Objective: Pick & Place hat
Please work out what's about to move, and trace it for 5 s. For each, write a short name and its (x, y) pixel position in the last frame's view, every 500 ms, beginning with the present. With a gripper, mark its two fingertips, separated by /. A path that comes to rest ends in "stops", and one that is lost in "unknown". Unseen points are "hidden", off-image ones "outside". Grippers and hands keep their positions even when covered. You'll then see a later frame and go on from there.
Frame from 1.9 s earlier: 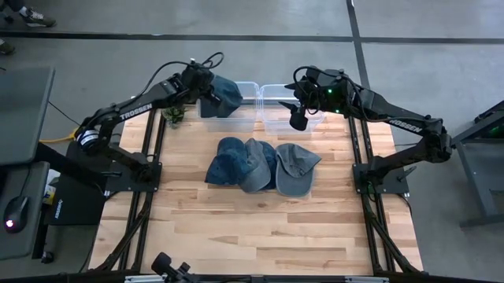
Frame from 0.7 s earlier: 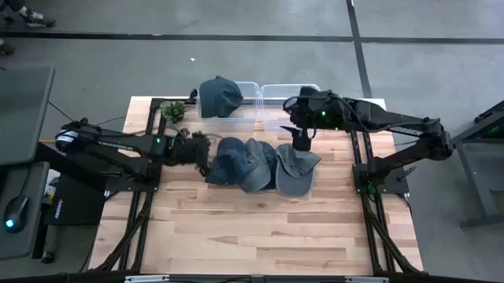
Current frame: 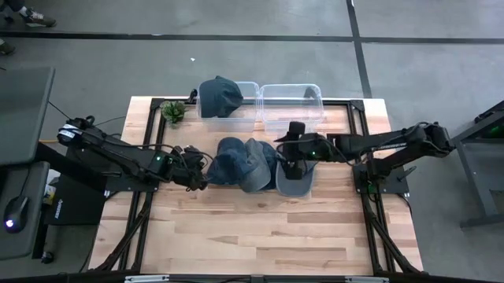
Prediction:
blue denim cap: (228, 162) (228, 162) (228, 162) (228, 162) (228, 162) (228, 163) (228, 163) (228, 162) (232, 154) (236, 146) (240, 139)
robot's left gripper: (204, 164)/(204, 164) (206, 168)/(206, 168) (209, 180)/(209, 180) (207, 165)/(212, 171) (206, 168)/(215, 174) (208, 173)/(216, 178) (211, 176)/(212, 176) (213, 172)/(213, 172) (219, 164)/(219, 164) (230, 152)/(230, 152) (236, 147)/(236, 147)
robot's right gripper: (273, 158)/(274, 144) (272, 165)/(273, 151) (272, 165)/(273, 151) (273, 166)/(274, 153) (273, 167)/(274, 154) (273, 167)/(274, 154) (273, 167)/(274, 154) (273, 168)/(274, 155) (274, 168)/(276, 154) (274, 169)/(275, 157) (271, 162)/(273, 153)

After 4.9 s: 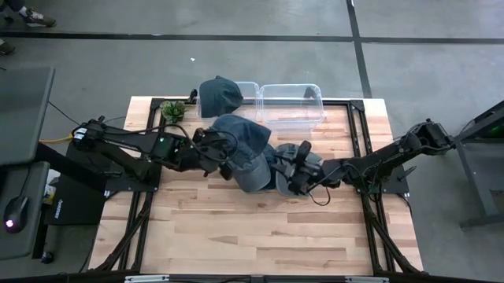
blue denim cap: (239, 139) (243, 140) (243, 140) (243, 141) (244, 142) (244, 141) (257, 145) (261, 142) (263, 145) (265, 144) (267, 141)
robot's left gripper: (234, 147)/(234, 147) (238, 147)/(238, 147) (238, 147)/(238, 147) (239, 148)/(239, 148) (239, 148)/(239, 148) (239, 143)/(243, 149) (219, 128)/(226, 139) (216, 132)/(223, 141) (226, 128)/(230, 135) (236, 119)/(238, 124) (240, 118)/(240, 122)
robot's right gripper: (272, 164)/(273, 154) (266, 151)/(267, 144) (260, 142)/(262, 135) (255, 136)/(257, 127) (258, 130)/(258, 130) (259, 129)/(259, 129) (261, 128)/(261, 128) (260, 128)/(260, 128) (263, 133)/(263, 133) (267, 127)/(267, 127) (271, 119)/(271, 119)

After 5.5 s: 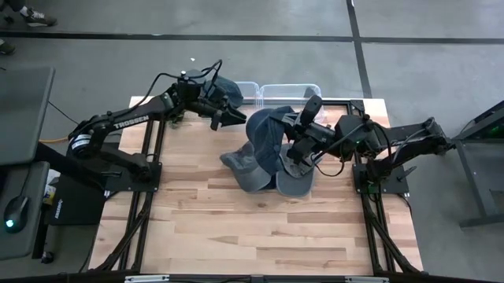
blue denim cap: (269, 138) (269, 136) (277, 138) (275, 130) (269, 124) (269, 119) (267, 113) (253, 105) (240, 96) (227, 89) (224, 91)
robot's left gripper: (246, 118)/(245, 122) (249, 122)/(247, 126) (256, 133)/(254, 138) (259, 125)/(256, 131) (261, 126)/(259, 130) (260, 126)/(260, 126) (260, 124)/(260, 125) (251, 113)/(251, 113) (236, 104)/(236, 104) (221, 92)/(221, 92) (223, 99)/(224, 100)
robot's right gripper: (272, 117)/(272, 117) (273, 116)/(273, 116) (273, 115)/(273, 115) (274, 115)/(274, 115) (276, 105)/(276, 105) (276, 105)/(276, 103) (290, 96)/(294, 86) (311, 90)/(318, 77) (305, 110)/(310, 98) (293, 129)/(296, 118) (291, 133)/(295, 123)

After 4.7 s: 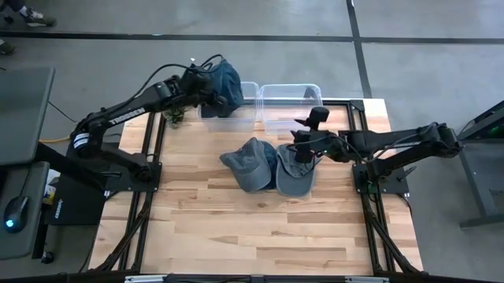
blue denim cap: (222, 86) (224, 93) (222, 96) (219, 97) stops
clear plastic bin: (228, 106) (228, 106) (224, 107) (222, 107) stops
robot's left gripper: (220, 93)/(220, 94) (224, 101)/(224, 101) (220, 100)/(221, 100) (214, 98)/(215, 98) (214, 103)/(215, 103) (215, 104)/(217, 104) (205, 96)/(215, 99) (203, 89)/(208, 90) (209, 99)/(209, 99) stops

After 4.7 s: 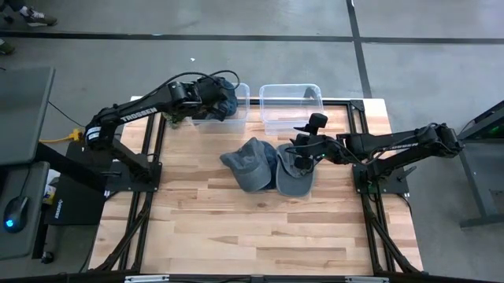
blue denim cap: (216, 97) (217, 97) (217, 96) (217, 96) (217, 96) (217, 96) (217, 96) (213, 96) (209, 95) (207, 96) (205, 98)
robot's left gripper: (209, 99)/(209, 99) (209, 100)/(209, 100) (210, 100)/(210, 100) (205, 95)/(205, 95) (202, 97)/(203, 98) (198, 101)/(210, 106) (196, 100)/(207, 104) (206, 102)/(212, 104) stops

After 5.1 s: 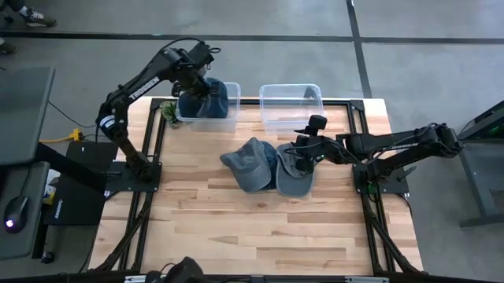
robot's left gripper: (206, 100)/(206, 100) (208, 100)/(209, 100) (202, 99)/(211, 101) (201, 81)/(210, 84) (215, 98)/(215, 98) (222, 125)/(222, 125) (216, 151)/(216, 151) (226, 181)/(226, 181) (237, 187)/(237, 187) (246, 183)/(246, 195) (253, 179)/(253, 194)
robot's right gripper: (292, 142)/(295, 132) (293, 142)/(296, 132) (293, 143)/(296, 133) (293, 143)/(296, 133) (298, 145)/(301, 135) (299, 150)/(301, 140) (298, 161)/(299, 151) (298, 164)/(299, 154) stops

